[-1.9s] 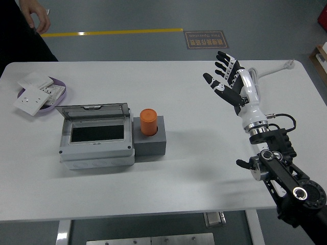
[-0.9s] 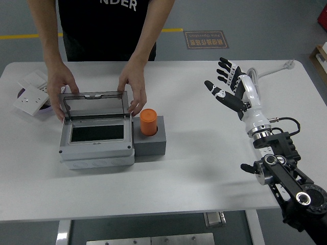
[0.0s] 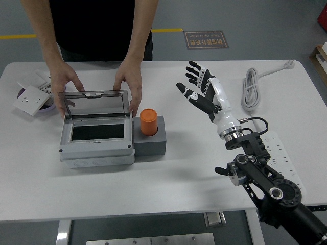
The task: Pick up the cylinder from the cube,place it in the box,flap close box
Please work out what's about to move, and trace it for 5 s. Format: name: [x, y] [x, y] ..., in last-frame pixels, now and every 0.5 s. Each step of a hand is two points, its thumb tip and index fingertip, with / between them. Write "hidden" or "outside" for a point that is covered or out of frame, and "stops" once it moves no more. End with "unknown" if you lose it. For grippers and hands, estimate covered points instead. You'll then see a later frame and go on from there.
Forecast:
orange cylinder: [149, 123] [149, 123] [149, 123] [149, 123] [150, 124] [147, 125] [131, 125] [124, 128] [123, 125] [127, 118] [126, 114]
black and white robot hand: [178, 84]/[190, 62] [145, 104]/[152, 87] [136, 114]/[141, 98] [130, 123]/[135, 107] [130, 125]/[134, 111] [132, 123]/[129, 115] [114, 123]/[110, 119] [109, 130]/[103, 126] [107, 128]/[101, 124] [111, 121]/[106, 121] [110, 118]/[105, 117]

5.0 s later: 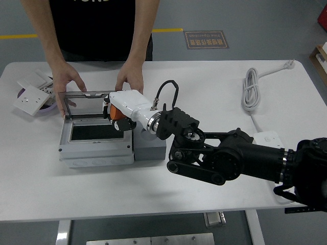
orange cylinder: [126, 114] [123, 114] [119, 111] [115, 117] [112, 121] [112, 117] [118, 115] [124, 118] [126, 118] [129, 120] [126, 121]
black and white robot hand: [110, 118]/[105, 117] [106, 119]/[101, 119] [100, 113]/[95, 113] [96, 120]/[91, 119] [93, 121]/[88, 120] [95, 117]/[89, 116] [100, 117]/[95, 115] [107, 121]/[102, 120] [109, 122]/[105, 122] [112, 126]/[108, 124] [110, 127]/[106, 127]

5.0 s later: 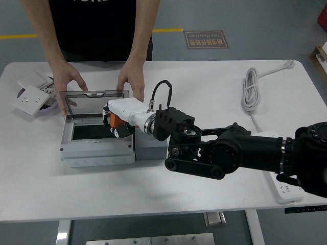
orange cylinder: [126, 121] [123, 114] [123, 121] [123, 124] [121, 125] [122, 125] [121, 128] [122, 127] [124, 127] [124, 126] [112, 130]
black and white robot hand: [110, 127]/[106, 127] [106, 121]/[101, 120] [106, 128]/[101, 126] [107, 131]/[101, 130] [105, 131]/[101, 130] [106, 132]/[102, 130] [107, 132]/[103, 131] [107, 131]/[103, 130] [109, 132]/[105, 131] [109, 131]/[104, 130] [106, 128]/[102, 129]

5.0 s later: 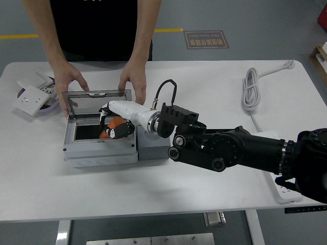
orange cylinder: [112, 130] [89, 135] stops
black and white robot hand: [106, 128]/[102, 129] [105, 126]/[101, 126] [95, 122]/[91, 122] [81, 113]/[77, 113] [82, 84]/[78, 84] [87, 67]/[83, 67] [95, 64]/[90, 62] [101, 54]/[96, 50] [102, 51]/[97, 47] [105, 48]/[100, 44] [108, 44]/[104, 41]
human hand on the left: [88, 90]/[67, 116] [88, 90]/[67, 116] [88, 90]/[67, 116] [87, 90]/[67, 116] [87, 90]/[67, 116] [87, 90]/[67, 116] [87, 90]/[67, 116] [87, 90]/[67, 116] [87, 90]/[67, 116] [60, 88]/[47, 103] outside

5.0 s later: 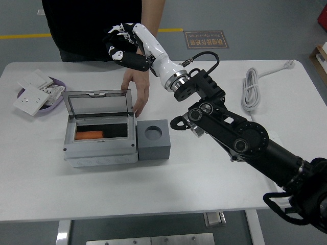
black and white robot hand: [108, 44]/[104, 41] [110, 43]/[106, 40] [111, 43]/[107, 40] [111, 42]/[107, 39] [111, 42]/[107, 39] [111, 45]/[107, 43] [116, 41]/[111, 38] [120, 39]/[115, 36] [125, 39]/[120, 36] [131, 37]/[127, 35] [132, 38]/[128, 36]
human hand on the right: [124, 90]/[134, 111] [124, 90]/[134, 111] [124, 90]/[134, 111] [124, 90]/[134, 111] [124, 90]/[134, 111] [133, 61]/[143, 71] outside [122, 2]/[127, 5] outside outside outside

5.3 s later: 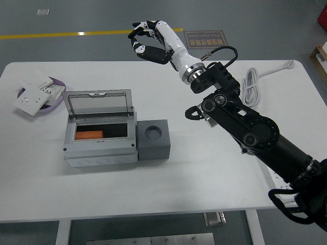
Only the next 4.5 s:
black and white robot hand: [133, 39]/[129, 37] [136, 54]/[132, 53] [135, 54]/[127, 47] [139, 47]/[126, 30] [139, 51]/[128, 32] [125, 54]/[125, 35] [115, 54]/[123, 37] [116, 50]/[124, 38] [111, 67]/[118, 57] [106, 78]/[114, 67]
human hand on the left: outside outside outside outside outside outside outside [46, 11]/[51, 22] [32, 12]/[37, 23] [54, 55]/[51, 74]
human hand on the right: outside outside outside outside outside [43, 25]/[45, 29] [67, 18]/[67, 24] [102, 27]/[101, 31] [92, 44]/[94, 51] [111, 90]/[127, 98]

